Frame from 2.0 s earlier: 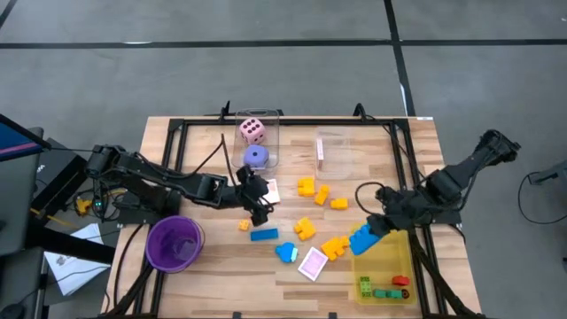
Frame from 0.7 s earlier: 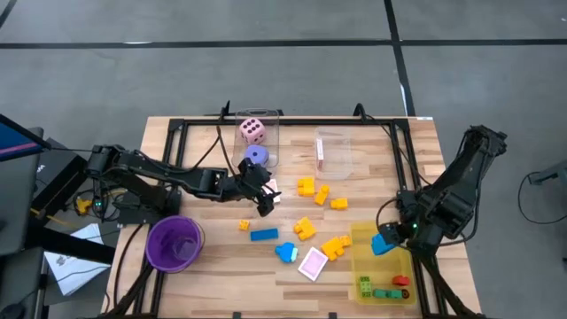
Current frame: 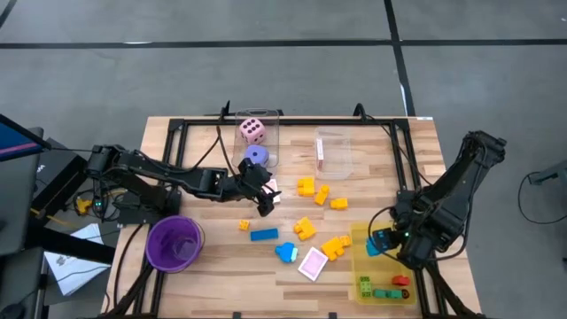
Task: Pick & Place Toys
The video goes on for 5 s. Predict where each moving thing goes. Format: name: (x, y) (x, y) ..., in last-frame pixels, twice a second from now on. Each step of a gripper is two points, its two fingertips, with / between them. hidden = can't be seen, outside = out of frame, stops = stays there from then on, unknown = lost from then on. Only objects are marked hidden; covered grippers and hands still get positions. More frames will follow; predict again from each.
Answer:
large blue curved block: (379, 243) (369, 247) (368, 253) (363, 257) stops
robot's right gripper: (383, 240)/(390, 238) (375, 243)/(382, 242) (373, 251)/(381, 250) (368, 255)/(376, 254) (364, 260)/(373, 260) (364, 260)/(373, 259) (360, 260)/(375, 258) (362, 247)/(378, 245) (356, 211)/(369, 209) (357, 193)/(370, 188) (364, 180)/(376, 173)

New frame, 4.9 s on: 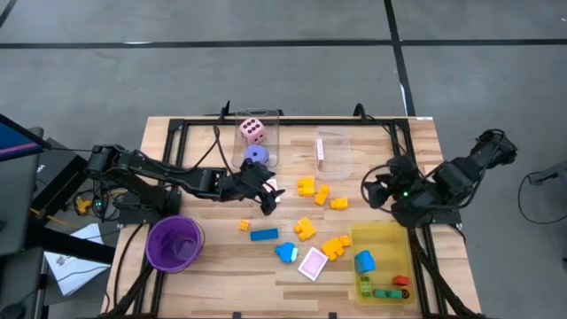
long blue brick: (264, 234) (264, 234) (264, 234) (264, 234) (264, 234) (264, 234) (264, 234) (264, 234) (266, 233) (278, 229) (301, 218)
robot's left gripper: (275, 175)/(285, 190) (276, 176)/(286, 190) (276, 176)/(286, 190) (278, 196)/(280, 214) (261, 213)/(261, 231) (257, 227)/(257, 243) (259, 229)/(259, 244) (256, 231)/(257, 239) (257, 231)/(258, 238) (267, 225)/(269, 233) (293, 214)/(294, 223)
robot's right gripper: (363, 182)/(375, 176) (370, 172)/(380, 164) (376, 167)/(382, 157) (381, 177)/(379, 160) (379, 172)/(379, 155) (378, 171)/(378, 154) (378, 171)/(378, 155) (378, 171)/(377, 156) (378, 171)/(378, 155) (377, 169)/(378, 154) (371, 185)/(373, 170)

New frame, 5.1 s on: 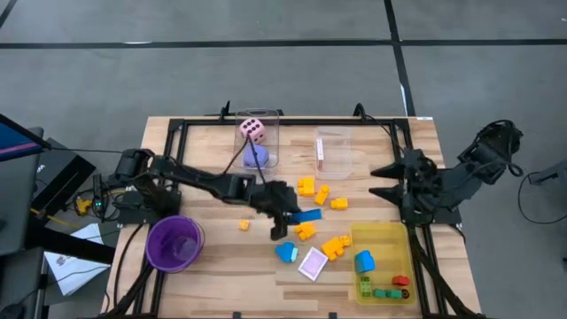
long blue brick: (306, 216) (317, 200) (318, 202) (318, 203) (317, 196) (351, 212) (375, 231) (382, 247) (377, 260) (366, 266) (361, 265)
robot's left gripper: (298, 215)/(299, 223) (313, 204)/(309, 206) (309, 209)/(305, 210) (309, 209)/(305, 210) (311, 205)/(306, 207) (305, 197)/(299, 204) stops
robot's right gripper: (369, 189)/(371, 174) (353, 200)/(353, 182) (332, 204)/(330, 185) (325, 208)/(323, 192) (323, 197)/(322, 194) (353, 210)/(353, 208) (376, 226)/(378, 225) (393, 251)/(395, 250) (385, 258)/(387, 257) (377, 265)/(379, 265) (374, 264)/(377, 263)

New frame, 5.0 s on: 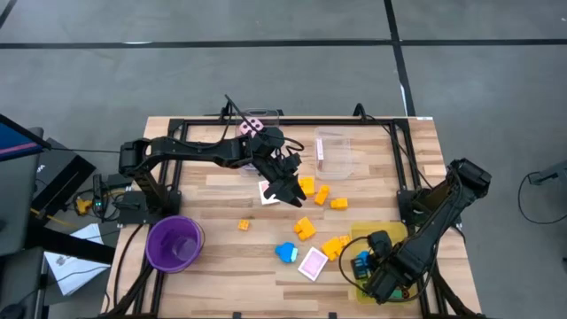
robot's left gripper: (305, 201)/(301, 207) (305, 201)/(301, 207) (304, 201)/(301, 207) (305, 201)/(301, 207) (305, 201)/(301, 207) (303, 209)/(298, 216) (297, 223)/(292, 237) (278, 237)/(272, 252) (278, 239)/(273, 253) (277, 243)/(273, 258) (280, 245)/(276, 258)
robot's right gripper: (374, 264)/(377, 263) (374, 265)/(378, 264) (373, 264)/(380, 262) (371, 265)/(383, 261) (371, 250)/(382, 247) (371, 244)/(382, 240) (366, 222)/(376, 219) (365, 203)/(374, 199) stops

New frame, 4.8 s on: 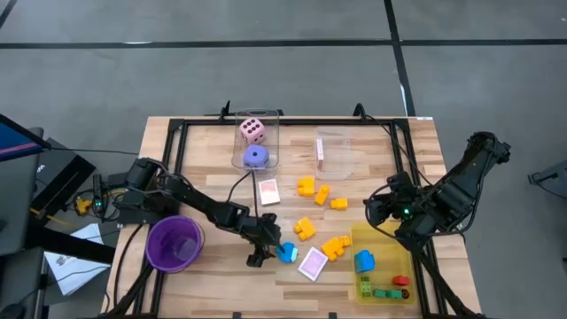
small light teal piece: (294, 254) (294, 254) (294, 255) (294, 269) (290, 276) stops
robot's left gripper: (278, 244)/(274, 258) (280, 244)/(277, 257) (280, 244)/(277, 253) (278, 245)/(277, 250) (274, 245)/(274, 247) (285, 241)/(280, 261) (289, 242)/(284, 264) (286, 234)/(283, 255) (290, 237)/(284, 256) stops

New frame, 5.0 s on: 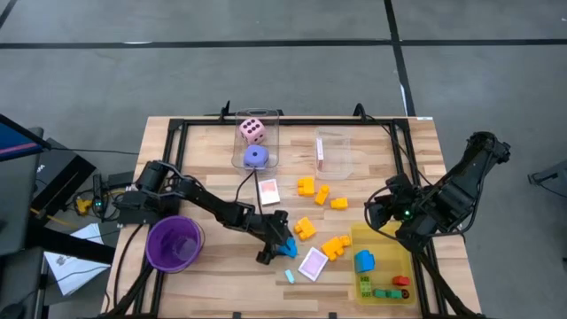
blue rounded block with stud: (287, 248) (290, 248) (291, 247) (291, 247) (290, 248) (286, 250) (284, 251) (284, 251) (292, 233) (299, 214) (304, 195)
robot's left gripper: (292, 238)/(286, 255) (290, 239)/(285, 254) (289, 236)/(286, 246) (297, 239)/(288, 256) (299, 243)/(288, 258) (292, 243)/(280, 257) (292, 244)/(282, 258) (291, 244)/(283, 257) (297, 226)/(292, 241) (302, 210)/(300, 220) (312, 191)/(309, 195)
robot's right gripper: (365, 203)/(374, 198) (365, 203)/(374, 198) (364, 202)/(373, 198) (364, 203)/(372, 199) (364, 206)/(373, 201) (364, 206)/(373, 201) (364, 205)/(373, 201) (364, 205)/(373, 201) (360, 203)/(368, 197) (341, 199)/(344, 185) (322, 195)/(324, 180)

